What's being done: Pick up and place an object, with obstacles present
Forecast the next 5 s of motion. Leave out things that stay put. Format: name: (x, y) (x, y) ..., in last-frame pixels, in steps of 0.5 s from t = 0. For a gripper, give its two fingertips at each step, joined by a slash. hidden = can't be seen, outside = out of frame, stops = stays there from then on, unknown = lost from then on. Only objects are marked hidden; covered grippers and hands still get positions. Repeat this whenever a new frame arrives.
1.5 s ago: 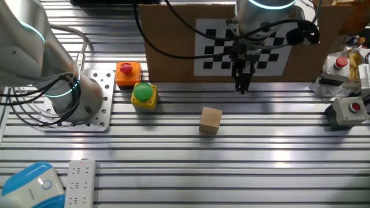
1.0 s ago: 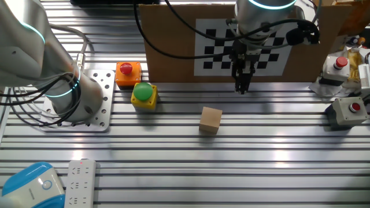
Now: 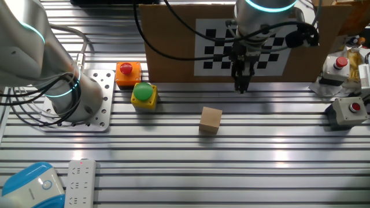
gripper: (235, 61)/(238, 90) (235, 70)/(237, 84) (235, 77)/(235, 78) (233, 78)/(233, 78) (229, 82)/(229, 82) (221, 92)/(221, 92) (218, 100)/(218, 100) (213, 106)/(213, 106) (209, 111)/(209, 111) (209, 115)/(209, 115) (207, 114)/(207, 116)

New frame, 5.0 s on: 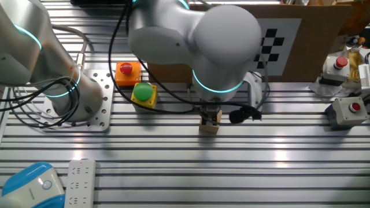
gripper: (207, 114)/(207, 116) (208, 111)/(209, 121) (214, 109)/(213, 128) (217, 110)/(213, 128) (220, 107)/(214, 131) (222, 106)/(216, 130) (223, 104)/(217, 128) (222, 107)/(218, 125) (223, 108)/(218, 126) (222, 108)/(218, 126) (221, 111)/(218, 124)

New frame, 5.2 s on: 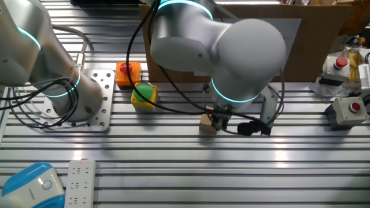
gripper: (221, 111)/(218, 123) (221, 109)/(218, 126) (221, 112)/(218, 124) (221, 109)/(217, 126) (221, 109)/(217, 126) (223, 107)/(218, 130) (224, 110)/(219, 132) stops

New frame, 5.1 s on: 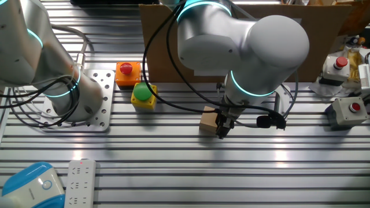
wooden block: (210, 120) (210, 120) (210, 120) (211, 120) (213, 111) (215, 103) (218, 94) (224, 89) (235, 79) (243, 72) (247, 67)
gripper: (224, 110)/(220, 133) (223, 113)/(219, 135) (222, 118)/(218, 134) (223, 118)/(220, 133) (224, 113)/(221, 129) (225, 103)/(222, 120) (230, 92)/(227, 109) (237, 85)/(233, 103) (248, 76)/(245, 94) (261, 64)/(258, 82) (260, 64)/(257, 82)

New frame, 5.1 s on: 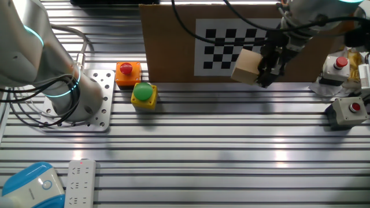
wooden block: (247, 67) (247, 68) (247, 68) (246, 69) (246, 69) (246, 69) (247, 69) (247, 69) (251, 66) (260, 51) (268, 34)
gripper: (261, 64)/(258, 82) (259, 64)/(257, 82) (260, 64)/(259, 82) (261, 64)/(260, 82) (260, 64)/(260, 82) (260, 64)/(259, 82) (260, 64)/(259, 82) (261, 64)/(260, 82) (265, 60)/(264, 78) (275, 44)/(274, 63) (282, 27)/(281, 46)

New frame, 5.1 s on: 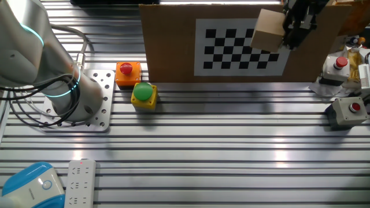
wooden block: (269, 31) (269, 30) (268, 31) (268, 31) (268, 32) (268, 32) (269, 31) (267, 28) (255, 18) (244, 7) (239, 2)
gripper: (281, 26)/(281, 45) (282, 26)/(281, 45) (282, 26)/(281, 45) (282, 26)/(281, 45) (281, 26)/(281, 45) (280, 27)/(280, 46) (282, 26)/(282, 45) (283, 25)/(283, 43) (268, 15)/(267, 32) (259, 2)/(257, 18) outside/(252, 11)

